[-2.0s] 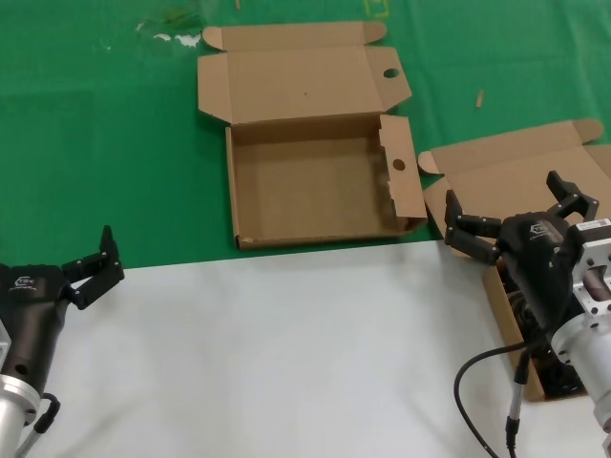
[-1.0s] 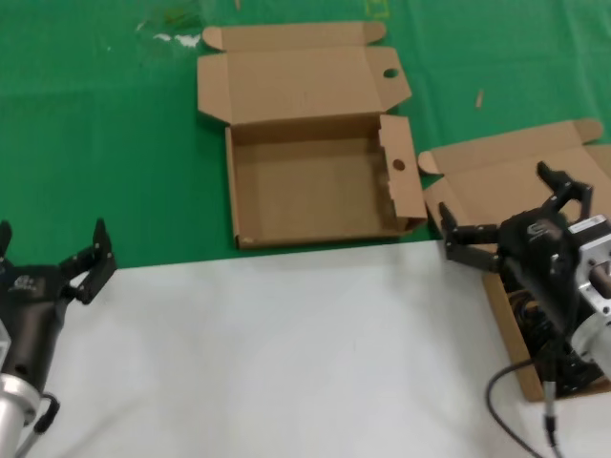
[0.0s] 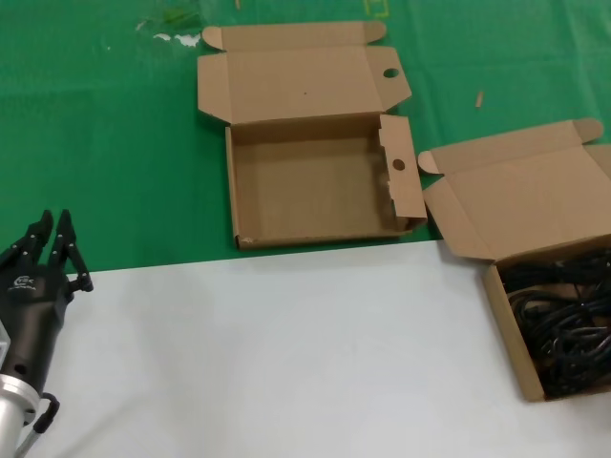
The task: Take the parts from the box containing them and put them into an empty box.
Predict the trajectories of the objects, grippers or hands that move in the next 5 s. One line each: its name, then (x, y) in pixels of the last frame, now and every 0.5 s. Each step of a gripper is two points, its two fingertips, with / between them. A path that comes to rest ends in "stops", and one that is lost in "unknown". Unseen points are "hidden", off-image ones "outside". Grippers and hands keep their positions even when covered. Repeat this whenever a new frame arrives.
coiled black power cable: (584, 343) (584, 343) (584, 343) (582, 338) (569, 316) (512, 256) (372, 160) (318, 154) (296, 183) (289, 198) (289, 198)
robot's right gripper: (609, 386)/(586, 286) outside/(596, 296) (609, 384)/(591, 319) (592, 361)/(583, 326) (583, 339)/(579, 326) (524, 256)/(521, 244) (371, 148)/(369, 136) (314, 160)/(312, 149) (307, 174)/(302, 156) (316, 182)/(314, 136) (324, 220)/(336, 136)

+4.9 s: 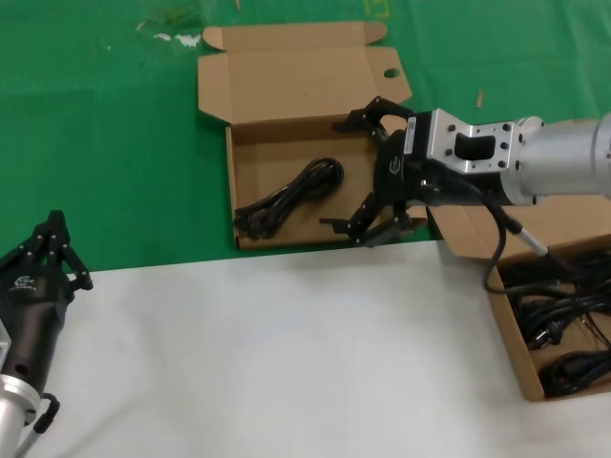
robot's left gripper: (51, 213)/(58, 213) (45, 213)/(64, 213) (28, 216)/(78, 216) (6, 223)/(95, 222) outside/(102, 226) stops
robot's right gripper: (326, 218)/(336, 139) (303, 217)/(330, 118) (290, 196)/(343, 100) (312, 174)/(387, 97) (365, 169)/(454, 118) (437, 190)/(533, 167) (450, 197)/(547, 178) stops

